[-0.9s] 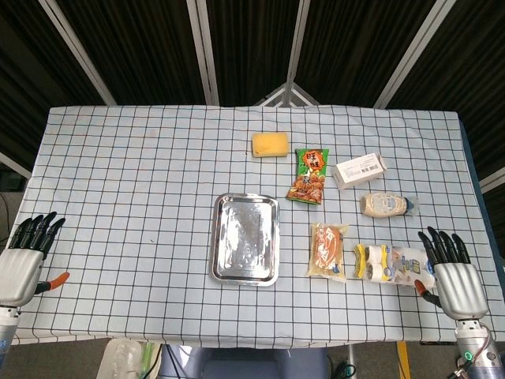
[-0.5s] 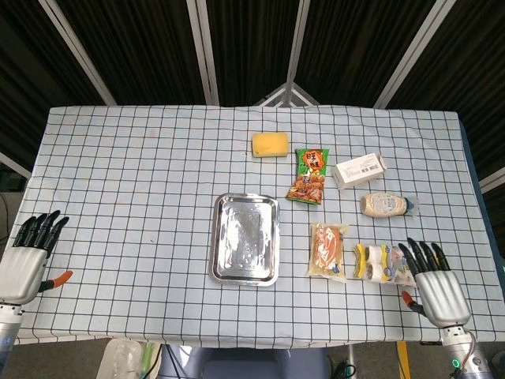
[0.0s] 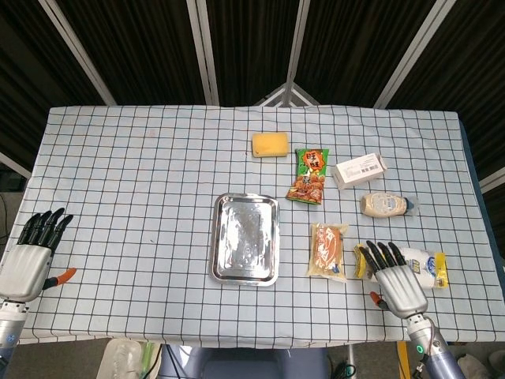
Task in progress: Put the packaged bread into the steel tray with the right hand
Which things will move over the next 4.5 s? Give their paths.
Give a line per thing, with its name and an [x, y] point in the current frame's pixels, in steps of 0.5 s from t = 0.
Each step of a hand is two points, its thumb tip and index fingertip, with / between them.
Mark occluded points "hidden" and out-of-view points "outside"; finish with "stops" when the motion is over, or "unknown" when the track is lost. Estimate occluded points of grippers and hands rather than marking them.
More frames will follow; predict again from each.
packaged bread: [327, 252] [327, 252] [327, 252] [327, 252] [326, 251] [317, 253] [286, 249] [251, 238] [252, 232] [252, 232]
right robot hand: [372, 293]/[360, 247] [351, 286]/[339, 241] [338, 284]/[324, 240] [330, 279]/[317, 236] [325, 274]/[312, 234] [316, 270]/[306, 242] [286, 267]/[273, 238] [254, 257]/[239, 224] [268, 257]/[249, 213] [312, 260]/[297, 215]

